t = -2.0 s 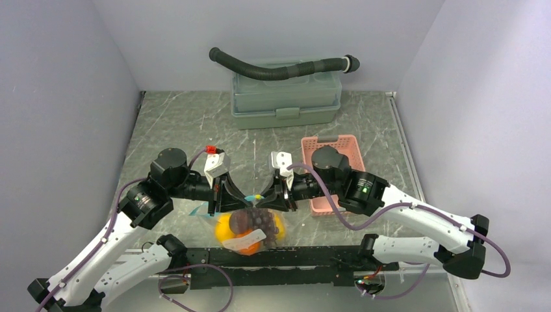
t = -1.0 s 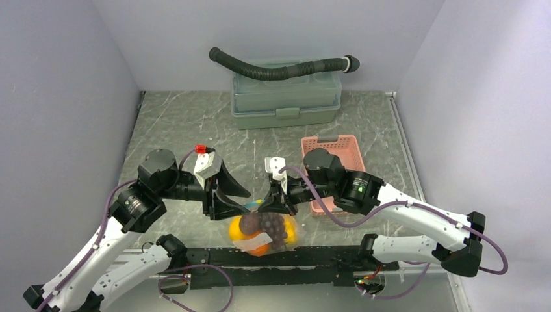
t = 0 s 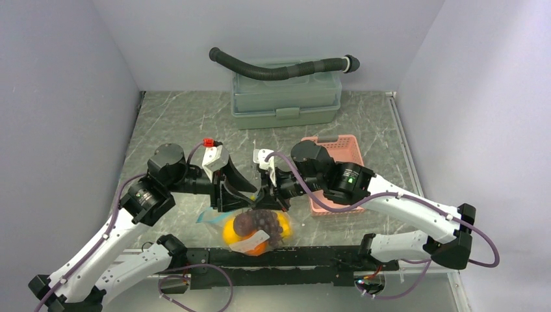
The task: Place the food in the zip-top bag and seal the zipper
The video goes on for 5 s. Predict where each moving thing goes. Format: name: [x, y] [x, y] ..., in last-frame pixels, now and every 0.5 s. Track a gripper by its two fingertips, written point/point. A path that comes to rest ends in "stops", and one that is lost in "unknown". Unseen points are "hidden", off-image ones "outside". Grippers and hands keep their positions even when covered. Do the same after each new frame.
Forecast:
clear zip-top bag of fruit: [252, 227] [253, 227] [256, 224] [263, 221] [273, 213] [288, 206] [296, 199] [299, 193] [300, 186] [300, 172] [288, 185]
robot's left gripper: [256, 190]/[256, 203] [256, 197]/[256, 197] [256, 197]/[256, 197] [255, 197]/[255, 197] [254, 196]/[254, 196] [253, 195]/[253, 195] [247, 198]/[247, 198] [242, 202]/[242, 202] [239, 198]/[241, 207] [230, 180]/[240, 200] [226, 167]/[238, 189]
robot's right gripper: [252, 207]/[252, 207] [252, 207]/[252, 207] [254, 204]/[254, 204] [260, 198]/[260, 198] [272, 187]/[273, 187] [288, 176]/[288, 175] [305, 164]/[305, 164] [315, 154]/[315, 154] [320, 149]/[320, 149] [317, 147]/[317, 147] [303, 155]/[303, 155]

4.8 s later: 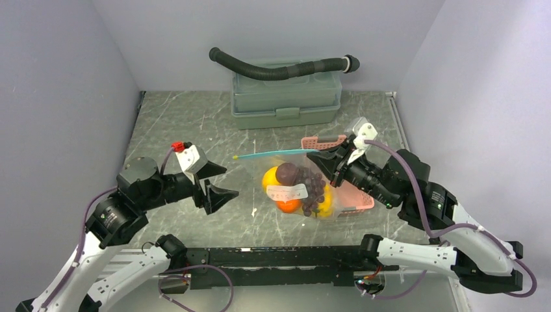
clear zip-top bag of fruit: [291, 183] [282, 190] [277, 202] [271, 204] [264, 206] [259, 205] [255, 202] [251, 199] [241, 183] [227, 163] [220, 159]
robot's left gripper: [227, 170]/[239, 192] [229, 164]/[240, 187] [235, 164]/[244, 190] [244, 173]/[248, 200] [248, 183]/[249, 209] [249, 187]/[249, 207] [251, 197]/[251, 197] [248, 192]/[248, 192] [239, 176]/[239, 176] [221, 152]/[221, 152] [214, 141]/[214, 141]
robot's right gripper: [308, 152]/[308, 151] [292, 164]/[292, 164] [278, 180]/[278, 180] [268, 188]/[268, 188] [264, 183]/[264, 183] [262, 179]/[262, 179] [263, 180]/[263, 180] [271, 177]/[273, 171] [291, 176]/[299, 160] [294, 179]/[303, 164] [292, 183]/[303, 167]

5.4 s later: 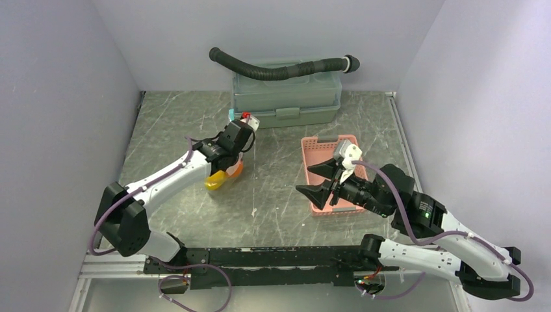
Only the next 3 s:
clear zip-top bag of fruit: [226, 162] [239, 173] [251, 176] stops
robot's left gripper: [225, 147]/[225, 147] [254, 163]/[254, 163] [265, 181]/[270, 185] [270, 187]/[280, 195] [244, 174]/[267, 190] [205, 160]/[233, 169] [194, 163]/[220, 165]
robot's right gripper: [297, 185]/[308, 168] [301, 186]/[313, 167] [305, 183]/[320, 164] [307, 180]/[324, 163] [303, 177]/[323, 162] [303, 165]/[327, 155] [318, 157]/[341, 154]

